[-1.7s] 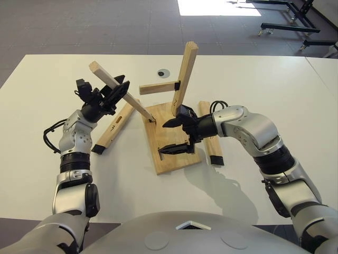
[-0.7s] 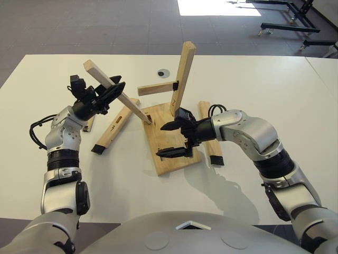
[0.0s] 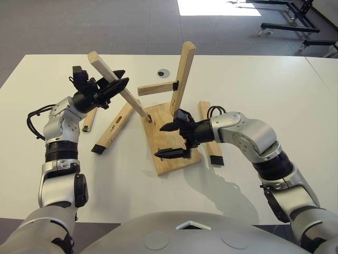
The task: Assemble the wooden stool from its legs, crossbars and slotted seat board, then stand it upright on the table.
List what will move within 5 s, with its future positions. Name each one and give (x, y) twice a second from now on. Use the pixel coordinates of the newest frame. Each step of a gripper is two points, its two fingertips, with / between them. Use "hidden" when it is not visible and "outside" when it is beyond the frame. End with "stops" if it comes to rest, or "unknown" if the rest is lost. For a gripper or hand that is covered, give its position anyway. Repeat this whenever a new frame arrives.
slotted wooden seat board: (169, 138) (169, 138) (169, 138) (169, 138) (170, 139) (176, 145) (175, 145) (175, 145) (174, 145) (174, 147) (175, 152)
wooden leg marked 1: (119, 87) (120, 88) (120, 89) (121, 89) (123, 91) (129, 96) (125, 95) (127, 96) (126, 95) (127, 96) (131, 97)
wooden leg marked 2: (182, 79) (182, 79) (182, 79) (182, 79) (185, 80) (195, 85) (193, 85) (192, 85) (190, 84) (190, 86) (193, 90)
wooden crossbar with black tape: (158, 88) (158, 88) (158, 88) (158, 88) (160, 90) (169, 94) (167, 94) (166, 94) (164, 94) (165, 96) (166, 100)
left gripper: (125, 70)/(129, 78) (126, 72)/(130, 80) (126, 74)/(130, 81) (127, 74)/(131, 81) (129, 76)/(133, 83) (137, 82)/(139, 91) (134, 83)/(136, 92) (136, 84)/(138, 93) (135, 85)/(137, 94) (138, 86)/(140, 95) (143, 88)/(144, 97)
right gripper: (160, 130)/(154, 155) (159, 131)/(153, 156) (158, 132)/(153, 157) (158, 133)/(153, 158) (158, 133)/(153, 158) (157, 134)/(152, 159) (157, 134)/(151, 159) (156, 134)/(151, 159) stops

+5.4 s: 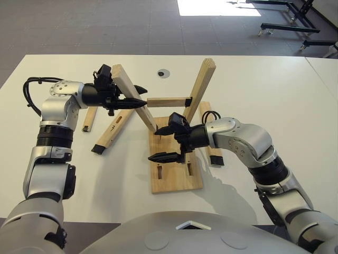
slotted wooden seat board: (174, 154) (172, 153) (170, 152) (169, 150) (169, 148) stops
wooden leg marked 2: (198, 94) (195, 93) (193, 93) (190, 91) (188, 89) stops
wooden crossbar with black tape: (169, 102) (167, 101) (165, 100) (163, 98) (161, 97) stops
left gripper: (148, 92)/(147, 103) (147, 91)/(147, 102) (146, 90)/(146, 102) (145, 89)/(145, 100) (144, 87)/(144, 97) (143, 86)/(144, 96) (143, 85)/(144, 96) (142, 86)/(144, 96) (142, 86)/(143, 96) (143, 85)/(144, 95) (144, 84)/(145, 94)
right gripper: (154, 134)/(148, 158) (153, 126)/(149, 154) (152, 118)/(150, 150) (149, 109)/(150, 146) (145, 97)/(146, 137) (141, 73)/(136, 105) (135, 48)/(129, 66) (130, 57)/(128, 60) (140, 54)/(139, 57) (145, 68)/(144, 71) (148, 75)/(147, 77)

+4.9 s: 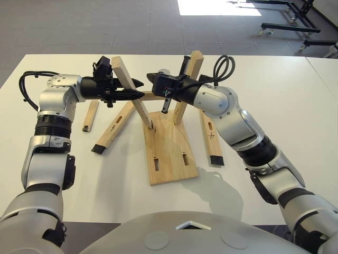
slotted wooden seat board: (170, 147) (170, 147) (169, 146) (168, 146) (168, 146) (168, 145) (168, 145) (169, 145) (169, 144) (169, 141) (168, 140)
wooden leg marked 2: (187, 88) (187, 88) (186, 87) (186, 86) (186, 86) (186, 86) (186, 86) (186, 86) (186, 85) (184, 83) (184, 81)
right gripper: (147, 74)/(147, 76) (151, 79)/(150, 82) (149, 73)/(147, 76) (146, 64)/(144, 67) (139, 50)/(137, 52) (147, 61)/(145, 63) (159, 82)/(157, 85) (155, 58)/(153, 60) (158, 80)/(156, 82) (155, 82)/(153, 84) (149, 67)/(147, 70)

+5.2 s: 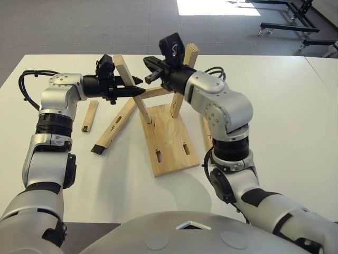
slotted wooden seat board: (168, 139) (170, 140) (170, 144) (171, 148) (173, 149) (176, 148) (177, 150) (176, 150) (175, 150) (177, 147) (177, 143)
wooden leg marked 1: (132, 89) (133, 89) (134, 92) (136, 95) (140, 95) (144, 95) (146, 97) (146, 98) (144, 97) (145, 97) (145, 94)
wooden leg marked 2: (184, 81) (185, 81) (187, 84) (190, 88) (193, 91) (197, 91) (201, 95) (201, 95) (200, 95) (199, 90) (199, 85)
wooden crossbar with black tape: (158, 92) (159, 92) (162, 94) (163, 98) (166, 100) (170, 100) (173, 103) (172, 104) (171, 104) (172, 101) (172, 97)
left gripper: (143, 81)/(146, 91) (144, 82)/(146, 91) (146, 85)/(148, 94) (148, 88)/(149, 97) (152, 89)/(154, 98) (157, 89)/(159, 98) (159, 91)/(161, 102) (159, 92)/(161, 103) (157, 91)/(159, 103) (158, 90)/(161, 101) (157, 86)/(161, 98)
right gripper: (145, 57)/(143, 60) (191, 0)/(189, 0) (208, 22)/(205, 22) (202, 61)/(199, 62) (195, 71)/(192, 73) (204, 69)/(201, 71) (202, 64)/(199, 65) (199, 66)/(196, 68) (197, 71)/(194, 73) (204, 67)/(201, 69) (219, 59)/(216, 60)

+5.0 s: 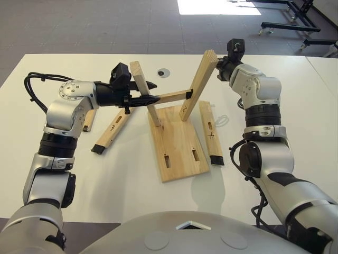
short wooden crossbar: (90, 116) (90, 116) (90, 116) (90, 116) (90, 116) (90, 116) (90, 116) (84, 114) (71, 107) hidden hidden
left gripper: (157, 86)/(161, 98) (153, 84)/(159, 101) (144, 82)/(153, 105) (109, 98)/(122, 110) (82, 119)/(97, 114) (80, 117)/(97, 116) (83, 117)/(95, 117) (80, 116)/(88, 116) (67, 110)/(76, 110) outside (123, 0)/(134, 0)
right gripper: (219, 59)/(216, 60) (217, 61)/(214, 63) (219, 63)/(216, 65) (248, 67)/(245, 69) (269, 74)/(266, 76) (258, 77)/(255, 79) (256, 78)/(253, 80) (254, 79)/(251, 81) (255, 79)/(252, 81) outside (181, 0)/(175, 0)

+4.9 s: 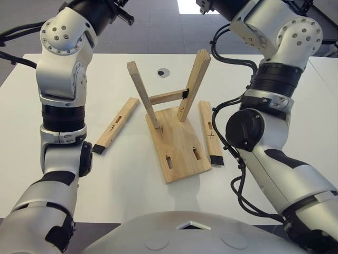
short wooden crossbar: hidden hidden hidden hidden (140, 0) (140, 0) (142, 1) (293, 32) (261, 59) (230, 87) (211, 104)
left gripper: (123, 0)/(134, 0) (124, 0)/(134, 0) (136, 0)/(146, 0) (143, 0)/(153, 0) (144, 0)/(154, 0) (145, 0)/(155, 0) (133, 0)/(158, 3) outside outside outside (21, 141)/(27, 133)
right gripper: (182, 0)/(177, 0) (175, 0)/(169, 0) (158, 0)/(153, 0) (156, 0)/(151, 0) (153, 0)/(149, 0) (152, 0)/(148, 0) (151, 0)/(146, 0) (295, 15)/(291, 20) (264, 45)/(259, 46) (233, 75)/(227, 73) (214, 94)/(208, 88)

